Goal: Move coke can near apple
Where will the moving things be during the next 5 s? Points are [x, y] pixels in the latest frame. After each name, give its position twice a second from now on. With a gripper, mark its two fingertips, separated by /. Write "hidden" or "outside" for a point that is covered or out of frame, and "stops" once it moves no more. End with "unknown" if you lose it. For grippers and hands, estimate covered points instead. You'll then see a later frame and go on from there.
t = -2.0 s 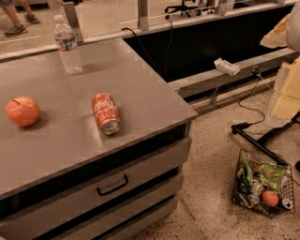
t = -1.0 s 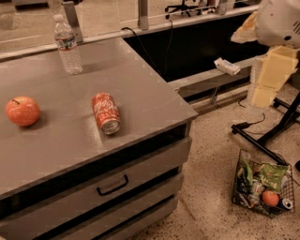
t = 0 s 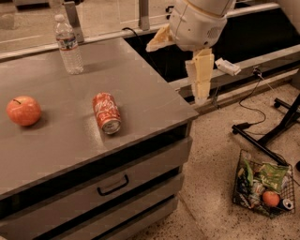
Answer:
robot gripper with yellow fingers: [147, 50]/[200, 103] [123, 66]/[183, 114] [116, 72]/[176, 118] [112, 73]/[174, 115] [103, 76]/[171, 107] [94, 80]/[167, 100] [91, 82]/[166, 97] [87, 89]/[160, 103] [83, 97]/[154, 109] [84, 107]/[146, 113] [94, 118]/[128, 119]

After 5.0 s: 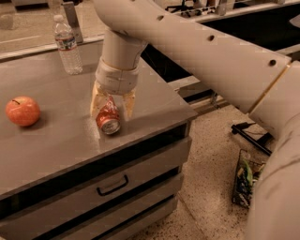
red coke can: [106, 113] [108, 114] [110, 114] [108, 114] [107, 112] [102, 107] [94, 102] [84, 101] [75, 103] [65, 105] [56, 108]
robot gripper with yellow fingers: [94, 118]/[128, 119] [95, 120]/[127, 120] [96, 121]/[125, 122] [94, 121]/[123, 122] [92, 118]/[122, 119] [89, 111]/[118, 110] [82, 102]/[113, 101] [73, 101]/[104, 100] [64, 104]/[95, 101] [55, 108]/[86, 104] [46, 111]/[76, 107]

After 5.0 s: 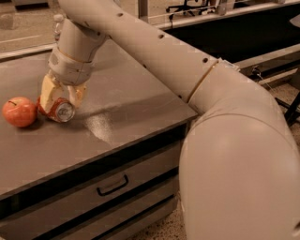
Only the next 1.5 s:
red coke can: [56, 108] [54, 109] [52, 110] [51, 113]
red apple: [20, 112] [18, 112] [16, 113] [13, 114]
robot gripper with yellow fingers: [46, 111]/[76, 107] [44, 113]/[75, 108] [42, 115]/[73, 109] [29, 114]/[78, 110]

